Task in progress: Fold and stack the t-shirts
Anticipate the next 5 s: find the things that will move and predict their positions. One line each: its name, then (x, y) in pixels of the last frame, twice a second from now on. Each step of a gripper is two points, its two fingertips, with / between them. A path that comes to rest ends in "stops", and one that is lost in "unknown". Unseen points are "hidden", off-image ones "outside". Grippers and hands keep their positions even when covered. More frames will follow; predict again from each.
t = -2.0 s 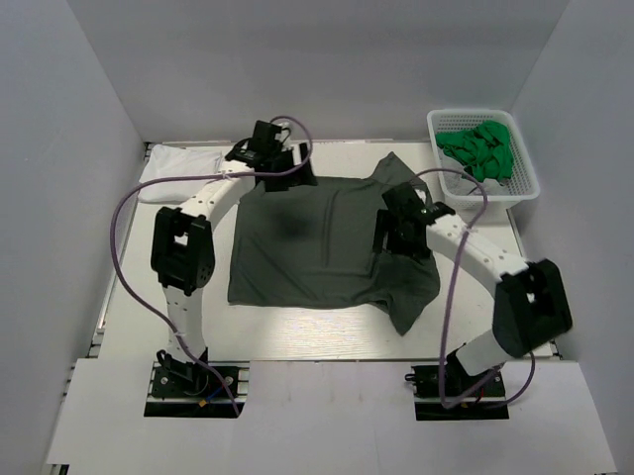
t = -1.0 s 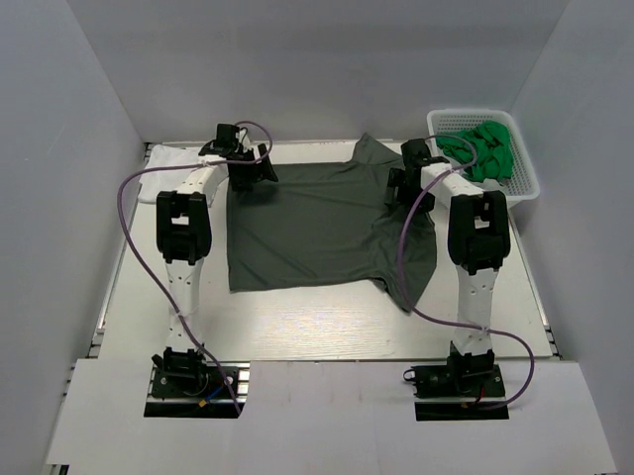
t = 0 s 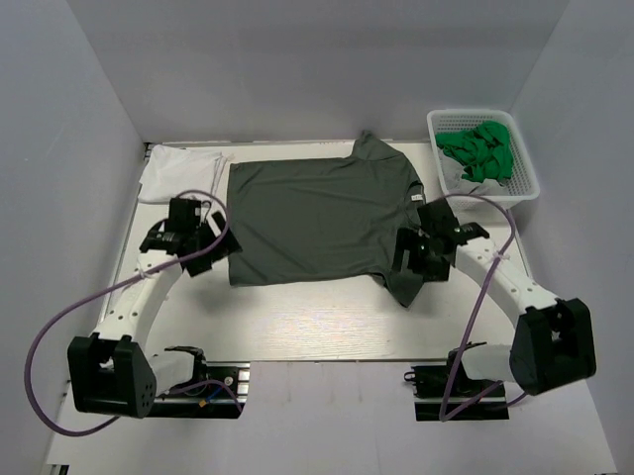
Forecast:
dark grey t-shirt: (331, 220) (331, 220) (331, 220) (331, 220) (330, 225) (329, 239) (329, 231) (328, 220) stops
robot's left gripper: (213, 265)/(240, 248) (222, 292)/(245, 274) (239, 281)/(239, 281) (237, 284)/(237, 284) (231, 285)/(231, 285) (226, 298)/(226, 298) (229, 259)/(229, 259) (229, 237)/(229, 237) (218, 231)/(234, 221) (216, 229)/(241, 213) (247, 247)/(268, 228)
robot's right gripper: (392, 271)/(422, 278) (390, 286)/(419, 298) (391, 290)/(417, 300) (391, 303)/(413, 311) (409, 307)/(409, 307) (412, 325)/(412, 325) (401, 273)/(401, 273) (398, 230)/(398, 230) (394, 214)/(394, 214) (380, 215)/(407, 220) (377, 240)/(401, 248)

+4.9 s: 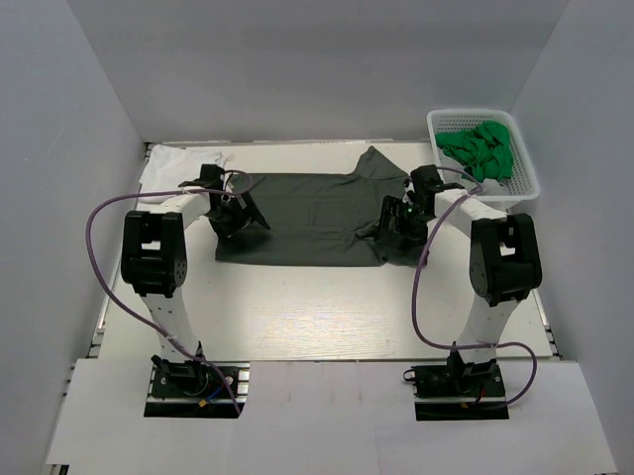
dark grey t-shirt: (324, 216) (325, 242) (327, 258) stops
robot's left gripper: (246, 246)/(268, 228) (242, 272)/(264, 252) (232, 267)/(256, 248) (224, 252)/(250, 233) (220, 253)/(246, 234) (214, 240)/(241, 222) (208, 217)/(234, 202) (224, 219)/(233, 214) (231, 215)/(231, 215) stops
robot's right gripper: (376, 239)/(401, 246) (386, 265)/(409, 276) (391, 286)/(416, 294) (370, 292)/(394, 297) (340, 246)/(362, 251) (358, 227)/(386, 229) (369, 188)/(397, 192) (374, 189)/(402, 193) (369, 183)/(396, 186) (367, 181)/(382, 181) (374, 184)/(374, 184)

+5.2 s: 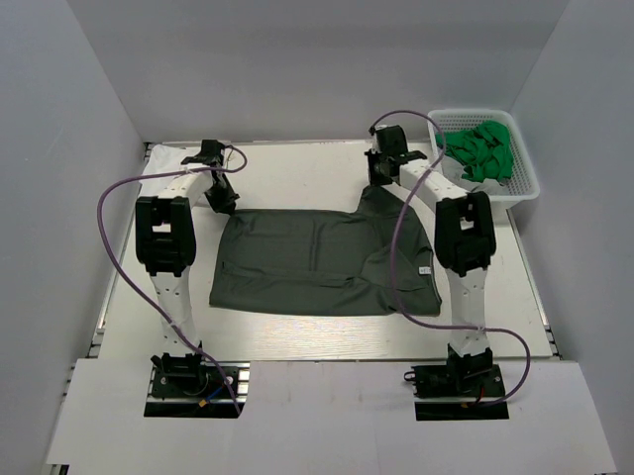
dark grey t-shirt: (327, 259) (327, 261) (326, 271) (326, 275) (326, 276) (326, 276) (325, 279) (316, 278) (307, 260) (309, 253) (314, 253)
robot's left gripper: (232, 213)/(232, 213) (227, 215)/(227, 215) (226, 237)/(226, 237) (221, 255)/(221, 255) (191, 279)/(221, 264) (233, 238)/(258, 221) (236, 282)/(261, 265) (237, 296)/(261, 276) (263, 305)/(287, 285) (307, 306)/(334, 289) (310, 298)/(341, 288)
robot's right gripper: (374, 181)/(374, 181) (385, 191)/(385, 191) (400, 215)/(400, 215) (406, 253)/(406, 253) (387, 291)/(413, 295) (372, 261)/(396, 266) (380, 283)/(406, 290) (376, 261)/(402, 269) (340, 194)/(362, 193) (316, 184)/(335, 183) (323, 183)/(345, 182)

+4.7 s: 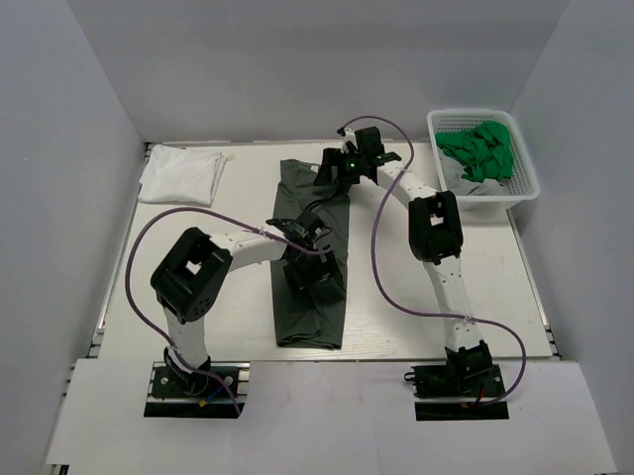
dark grey t-shirt: (312, 253) (315, 253) (315, 253) (321, 244) (328, 231) (332, 225) (332, 225) (330, 228) stops
robot's left gripper: (315, 304)/(343, 290) (297, 297)/(330, 289) (255, 313)/(290, 305) (261, 309)/(295, 305) (284, 302)/(317, 301) (310, 284)/(342, 286) (303, 294)/(335, 295) (286, 310)/(318, 310) (259, 323)/(293, 324) (286, 296)/(320, 294) (293, 298)/(325, 298)
robot's right gripper: (315, 184)/(334, 183) (331, 180)/(354, 179) (327, 226)/(353, 222) (319, 237)/(345, 235) (335, 218)/(360, 217) (373, 246)/(400, 252) (352, 265)/(374, 271) (347, 274)/(369, 282) (348, 276)/(369, 283) (348, 280)/(371, 285) (348, 281)/(371, 286)

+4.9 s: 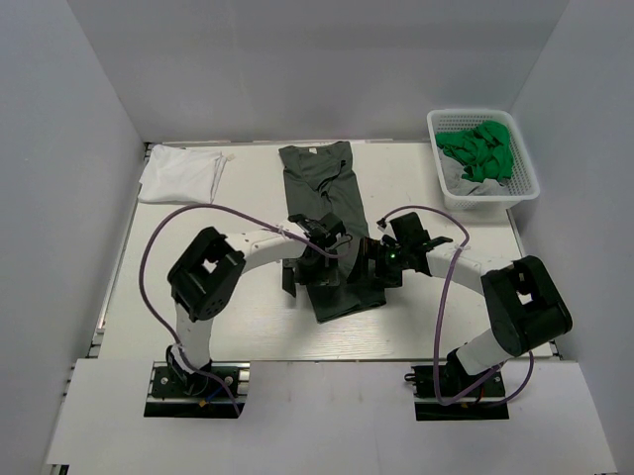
dark grey t-shirt: (330, 232) (330, 233) (330, 234) (330, 234) (330, 234) (330, 234) (330, 240) (330, 236) (329, 223) (329, 218) (328, 216)
robot's left gripper: (296, 295)/(328, 294) (275, 311)/(308, 311) (265, 314)/(299, 315) (297, 307)/(329, 309) (307, 318)/(321, 319) (313, 324)/(313, 324) (301, 336)/(301, 336) (308, 299)/(308, 299) (305, 252)/(305, 252) (300, 229)/(300, 229) (300, 227)/(300, 227)
robot's right gripper: (348, 281)/(371, 286) (349, 281)/(372, 286) (349, 283)/(373, 288) (358, 268)/(385, 273) (366, 299)/(393, 306) (374, 307)/(380, 308) (379, 328)/(379, 328) (368, 291)/(368, 291) (359, 246)/(359, 246) (357, 221)/(357, 221) (356, 221)/(356, 221)

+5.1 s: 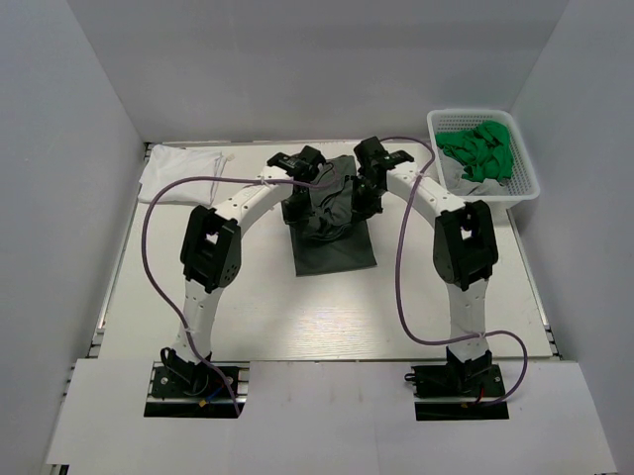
dark grey t-shirt: (328, 216) (328, 216) (328, 216) (328, 216) (328, 216) (328, 218) (339, 254) (337, 273) (336, 290) (336, 285) (338, 279)
robot's left gripper: (299, 229)/(299, 229) (270, 215)/(298, 206) (259, 239)/(289, 229) (285, 272)/(313, 264) (296, 277)/(307, 274) (304, 277)/(304, 277) (296, 303)/(296, 303) (295, 305)/(295, 305) (299, 278)/(299, 278) (299, 258)/(299, 258) (306, 248)/(306, 248)
robot's right gripper: (354, 221)/(354, 221) (336, 196)/(356, 202) (347, 223)/(372, 228) (360, 255)/(386, 261) (359, 256)/(375, 260) (366, 263)/(366, 263) (377, 301)/(377, 301) (379, 328)/(379, 328) (374, 302)/(374, 302) (376, 277)/(376, 277) (374, 260)/(374, 260)

